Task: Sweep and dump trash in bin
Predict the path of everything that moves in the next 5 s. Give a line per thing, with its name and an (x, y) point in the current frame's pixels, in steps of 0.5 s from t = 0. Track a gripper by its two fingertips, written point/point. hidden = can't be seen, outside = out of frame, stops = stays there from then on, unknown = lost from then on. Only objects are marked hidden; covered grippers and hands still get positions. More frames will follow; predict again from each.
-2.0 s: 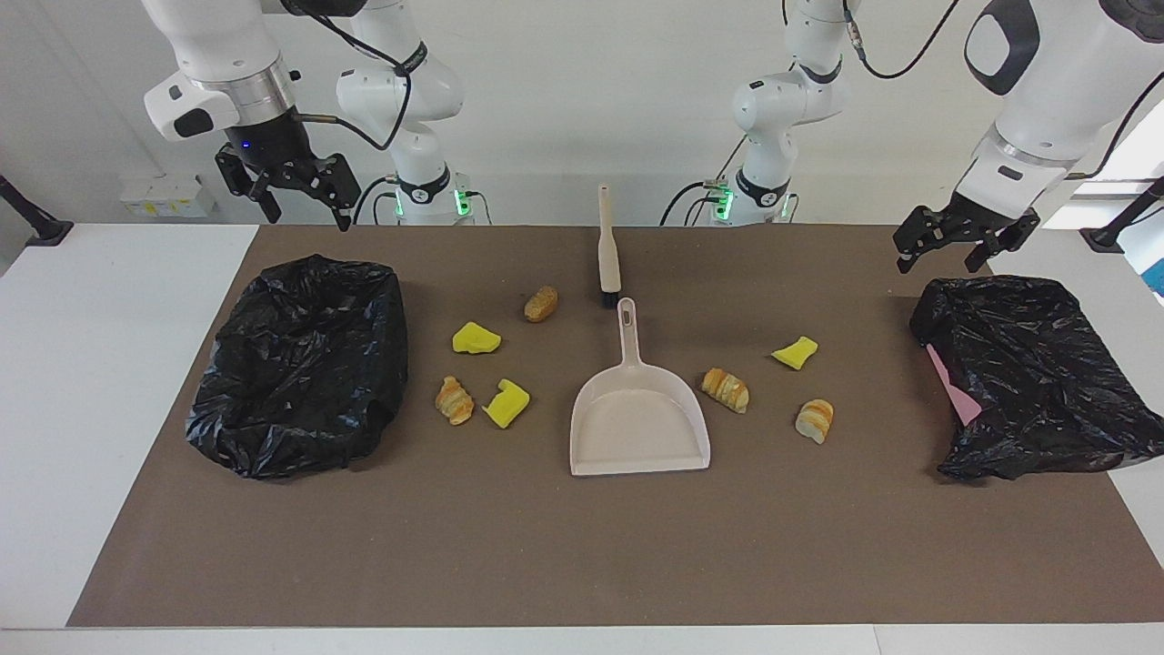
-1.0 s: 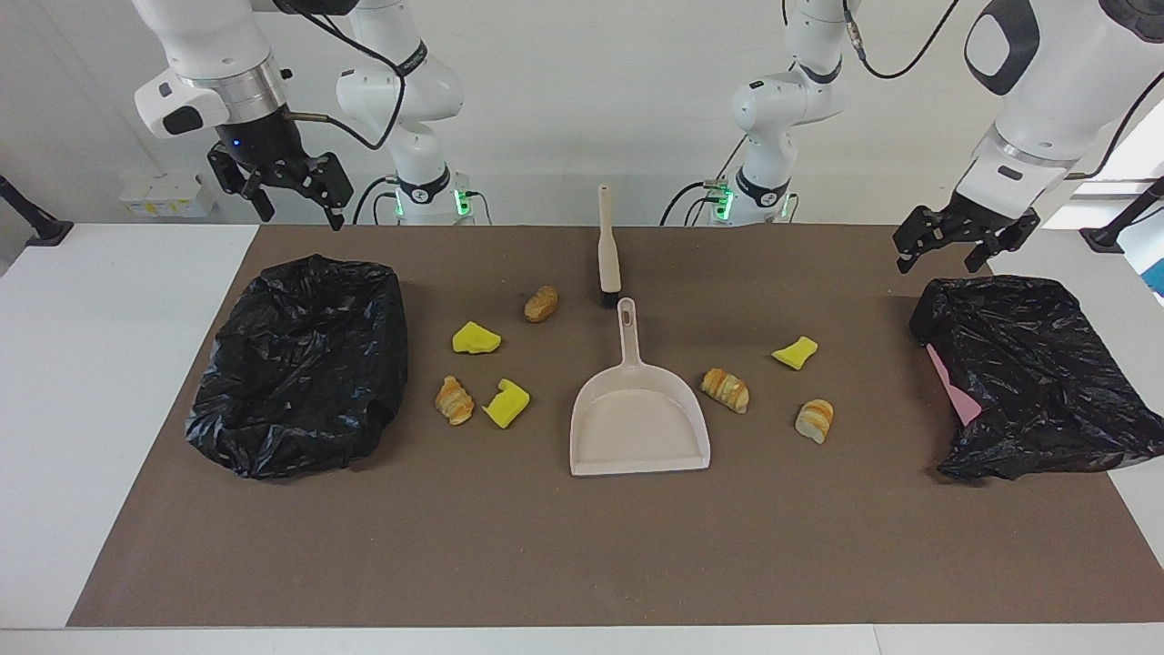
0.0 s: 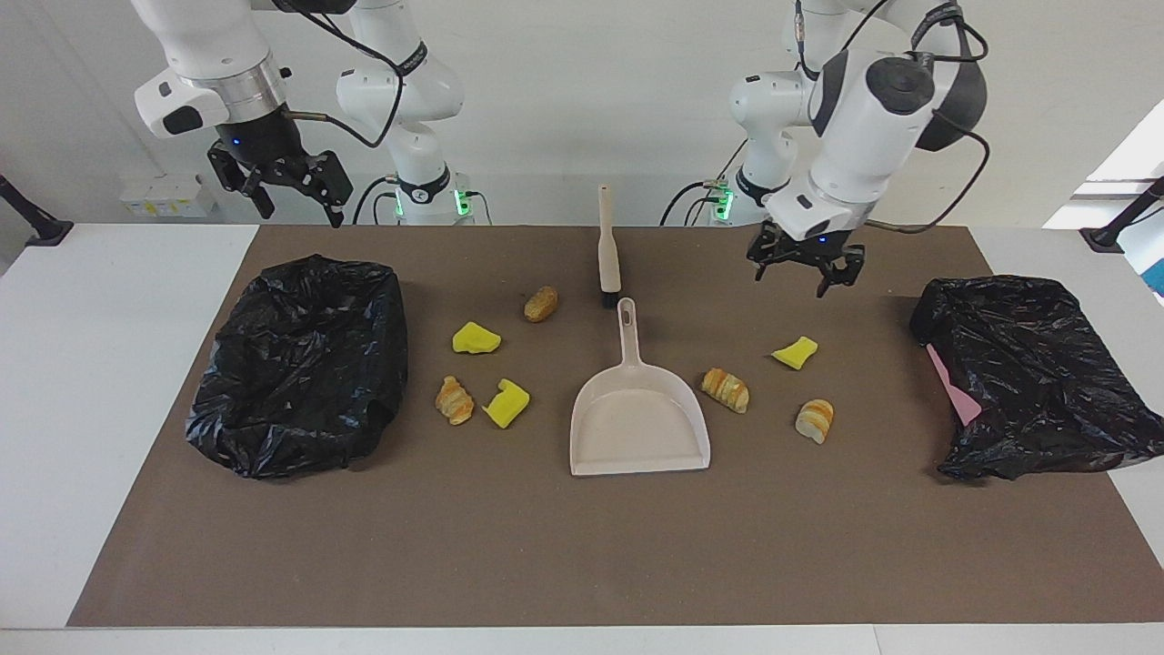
beige hand brush: (607, 253) (607, 253) (607, 253) (607, 253) hidden hidden hidden (628, 261) (688, 281) (753, 302) (805, 322)
robot's left gripper: (764, 278)/(820, 293) (679, 254)/(726, 274) (617, 232)/(659, 248) (588, 211)/(627, 223) (587, 209)/(626, 220) (584, 213)/(622, 222) (593, 222)/(611, 226) (616, 239)/(628, 240) (663, 253)/(676, 252) (713, 265)/(725, 262) (790, 295)/(800, 289)
robot's right gripper: (271, 215)/(336, 224) (330, 249)/(395, 254) (450, 316)/(511, 320) (537, 347)/(592, 350) (591, 360)/(643, 360) (608, 358)/(658, 356) (604, 362)/(649, 359) (613, 363)/(640, 361) (618, 363)/(635, 362) (595, 367)/(612, 363) (574, 365)/(587, 355)

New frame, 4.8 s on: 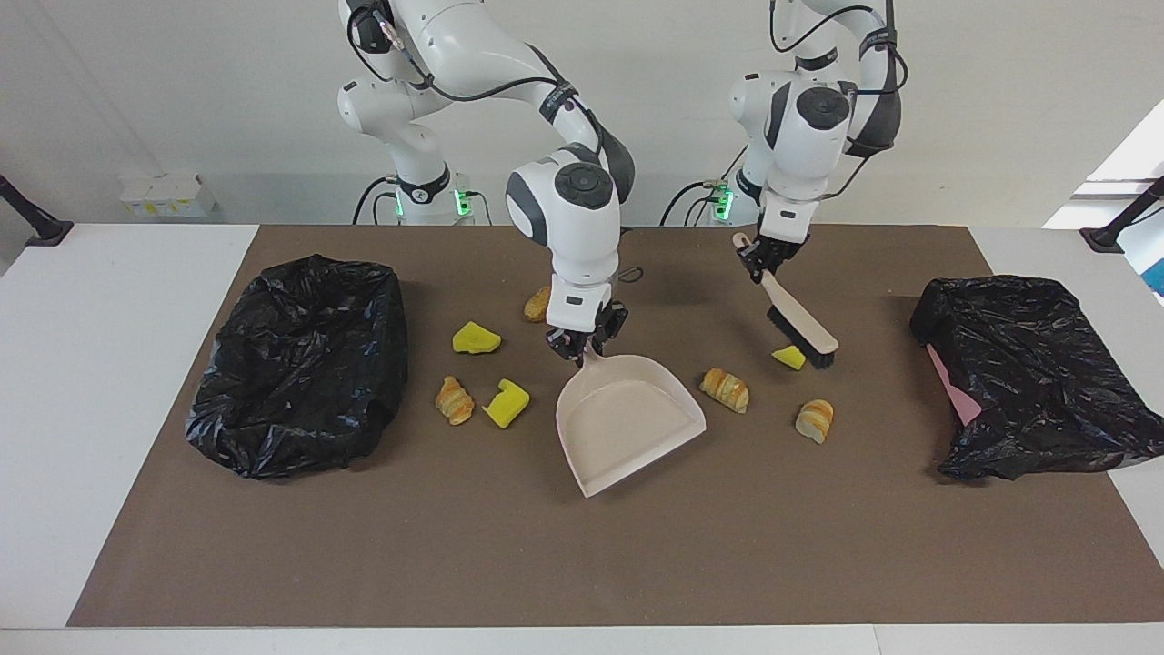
pink dustpan: (624, 411) (625, 397) (628, 384) (631, 377) stops
beige hand brush: (795, 315) (819, 331) (808, 350) (804, 365) (825, 376) (778, 388) (700, 370) (692, 348) (751, 365) (763, 424) (735, 392)
striped croissant: (726, 389) (726, 389) (726, 389) (722, 390) (718, 391) (707, 391) (677, 395) (626, 391) stops
small striped bread piece: (815, 420) (815, 420) (807, 426) (797, 433) (793, 436) (771, 447) (700, 439) (704, 440) (704, 440) (704, 440) (694, 420)
yellow and green sponge piece: (795, 353) (794, 354) (770, 364) (763, 378) (783, 388) (747, 394) (687, 378) (642, 364) stops
robot's left gripper: (758, 283)/(769, 278) (801, 303)/(811, 298) (767, 320)/(777, 315) (754, 333)/(765, 327) (794, 336)/(806, 333) (756, 350)/(769, 348) (707, 330)/(720, 335) (710, 310)/(721, 319) (768, 330)/(781, 337) (793, 384)/(806, 393) (764, 363)/(776, 372)

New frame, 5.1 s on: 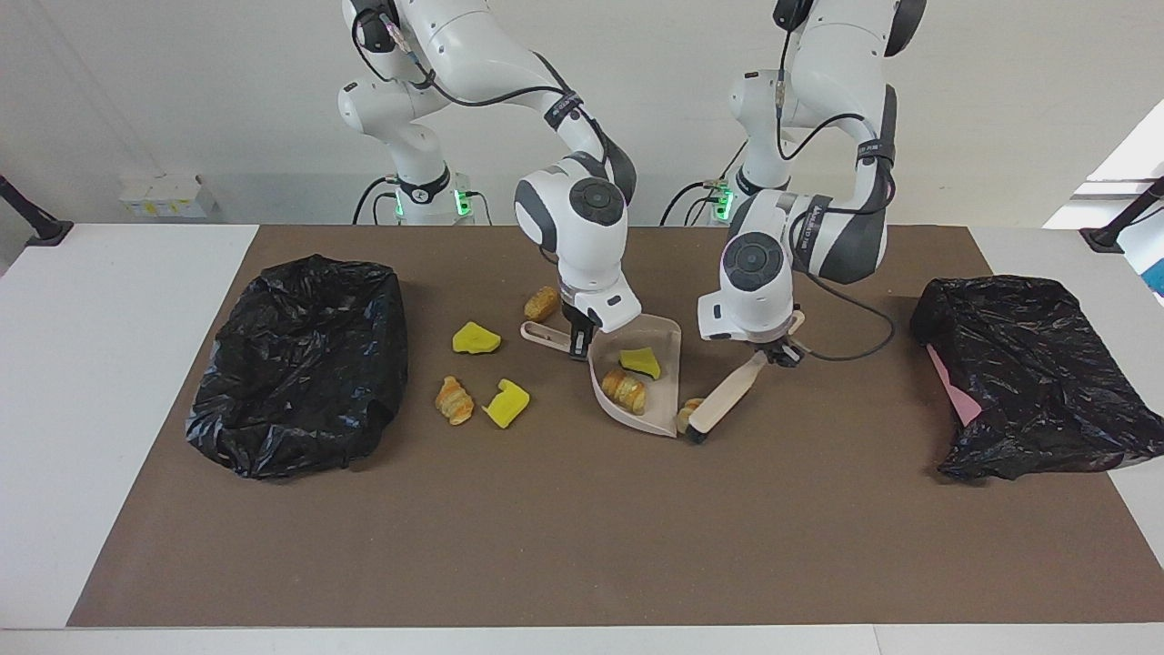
pink dustpan: (631, 369) (630, 369) (629, 368) (557, 360) (452, 340) (348, 328) (312, 309) (303, 306) (291, 309) stops
beige hand brush: (731, 388) (684, 350) (713, 342) (720, 332) (686, 292) (665, 272) (649, 266) stops
striped croissant: (624, 391) (624, 390) (622, 388) (547, 382) (436, 363) (325, 344) (287, 322) (284, 331) (276, 340) (275, 343) (300, 389)
small striped bread piece: (693, 417) (668, 390) (662, 386) (593, 378) (485, 366) (369, 359) (322, 345) (329, 377) (335, 400) stops
yellow and green sponge piece: (640, 362) (639, 361) (638, 360) (569, 350) (467, 334) (364, 319) (327, 303) (321, 310) (315, 324) (313, 328) (307, 333)
robot's left gripper: (760, 351)/(772, 360) (698, 296)/(709, 304) (719, 299)/(732, 305) (717, 289)/(731, 291) (673, 253)/(686, 253) (648, 237)/(660, 235) (636, 237)/(671, 235) (638, 246)/(680, 241) (679, 287)/(722, 278) (747, 316)/(794, 308) (805, 316)/(856, 312)
robot's right gripper: (579, 359)/(581, 345) (579, 359)/(581, 345) (578, 359)/(581, 344) (504, 352)/(508, 337) (388, 325)/(396, 308) (283, 294)/(297, 279) (250, 262)/(266, 250) (247, 247)/(265, 236) (235, 255)/(254, 243) stops

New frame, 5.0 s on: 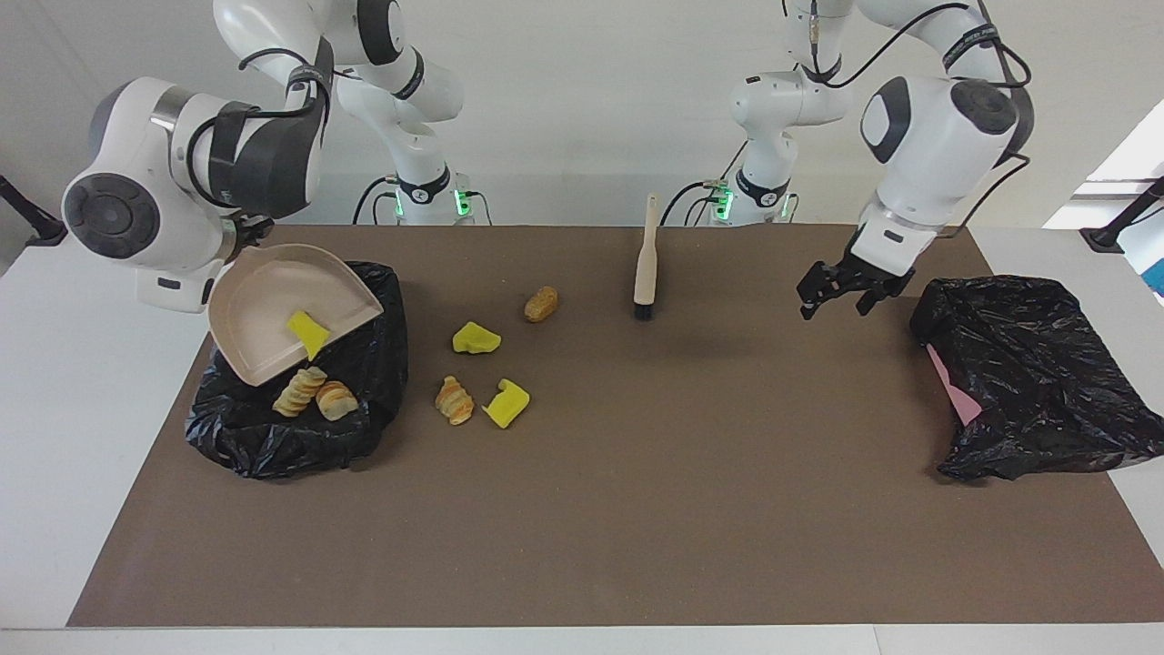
pink dustpan: (286, 306) (291, 297) (315, 305) (428, 345) (532, 372) (612, 394) (668, 402) (686, 400) stops
yellow and green sponge piece: (307, 333) (327, 353) (346, 366) stops
robot's left gripper: (805, 316)/(856, 312) (895, 271)/(951, 271) (893, 243)/(954, 242) (881, 235)/(940, 236) (868, 234)/(927, 236) (878, 234)/(936, 235) stops
robot's right gripper: (232, 251)/(252, 241) (235, 241)/(255, 231) (254, 240)/(276, 229) (366, 288)/(388, 278) (499, 295)/(521, 291) (590, 331)/(611, 329) (645, 343)/(665, 340) (668, 340)/(685, 340) (667, 346)/(684, 346) (648, 349)/(694, 349) (642, 287)/(692, 293)

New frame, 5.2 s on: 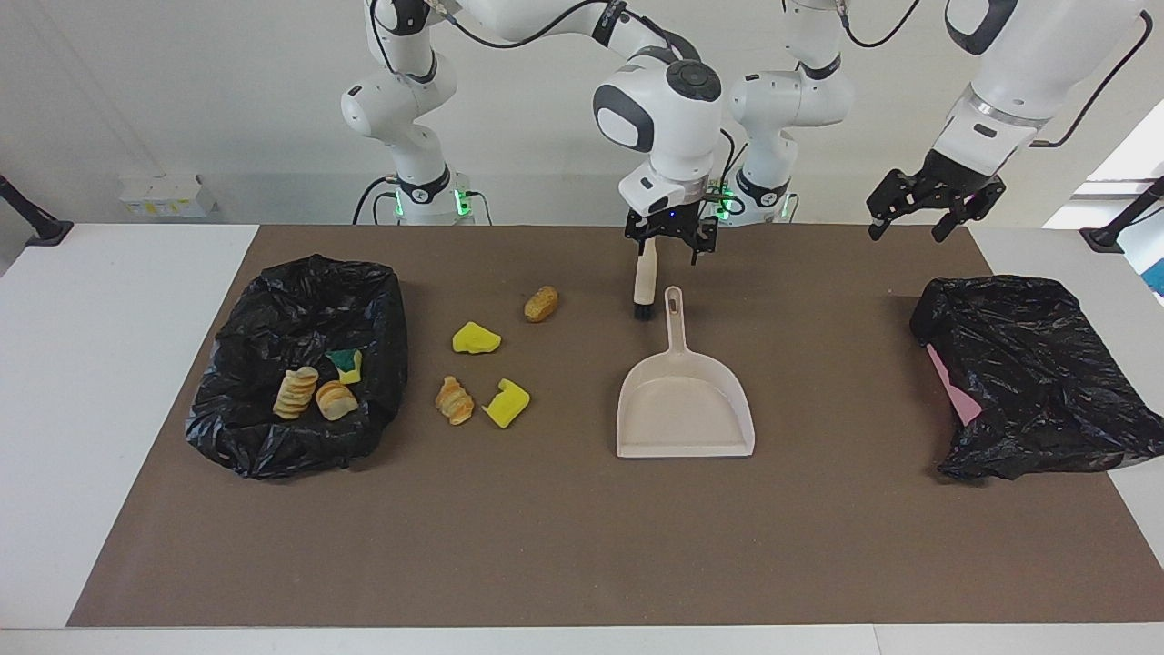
beige hand brush: (646, 266) (646, 266) (646, 266) (646, 266) (646, 266) (643, 263) (613, 264) (549, 260) (532, 272) (547, 290) (554, 326)
brown oval bread roll: (540, 304) (540, 304) (540, 304) (540, 304) (540, 304) (540, 304) (540, 304) (540, 304) (541, 305) (549, 318) (570, 356)
robot's left gripper: (878, 236)/(937, 237) (872, 240)/(932, 242) (872, 256)/(934, 257) (871, 259)/(933, 262) (866, 261)/(929, 265) (797, 304)/(857, 310) (710, 322)/(764, 326) (653, 319)/(702, 321) (646, 321)/(693, 322) (663, 327)/(683, 327) (687, 333)/(703, 335)
robot's right gripper: (643, 256)/(691, 264) (638, 223)/(681, 231) (632, 223)/(672, 232) (631, 224)/(668, 233) (641, 227)/(663, 232) (649, 228)/(660, 230) (629, 225)/(640, 228) (570, 217)/(580, 224) (562, 232)/(571, 240) (577, 254)/(585, 261) (594, 296)/(603, 303)

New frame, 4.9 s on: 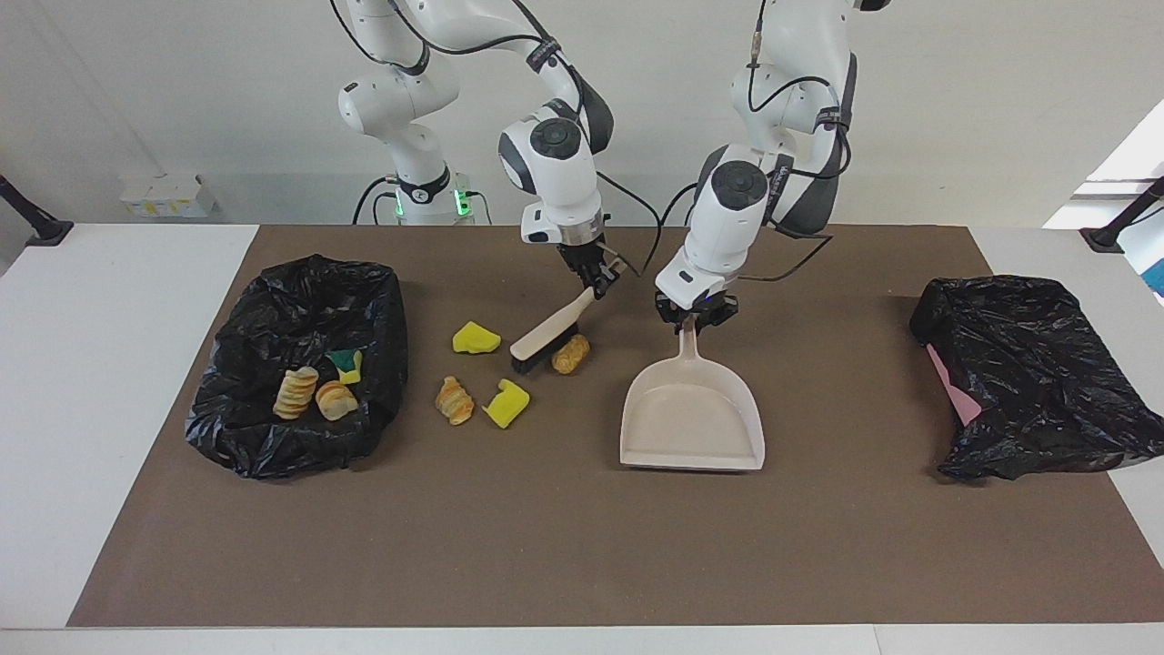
pink dustpan: (691, 408) (711, 406) (727, 383) (701, 368) (675, 364) (658, 363) (649, 365) stops
beige hand brush: (557, 326) (539, 329) (499, 299) (472, 293) (469, 308) (523, 325) (585, 324) (603, 308) (585, 317) (523, 351) (451, 377)
brown oval bread roll: (569, 355) (576, 366) (578, 367) (580, 368) (580, 368) (585, 367) (606, 364) (639, 360) stops
yellow sponge piece: (477, 338) (477, 338) (477, 338) (477, 338) (480, 345) (524, 361) (586, 366) (619, 345) (602, 359) (587, 368) (587, 368)
robot's left gripper: (678, 332)/(695, 333) (740, 330)/(756, 338) (789, 329)/(801, 341) (777, 327)/(784, 340) (750, 330)/(755, 343) (734, 328)/(739, 342) (718, 335)/(723, 348) stops
robot's right gripper: (591, 290)/(600, 297) (576, 289)/(585, 296) (534, 256)/(543, 265) (499, 249)/(510, 256) (494, 263)/(504, 269) (546, 286)/(557, 291) (616, 275)/(627, 279) (621, 259)/(633, 262) (580, 272)/(593, 274) (520, 302)/(533, 304) (450, 323)/(464, 324)

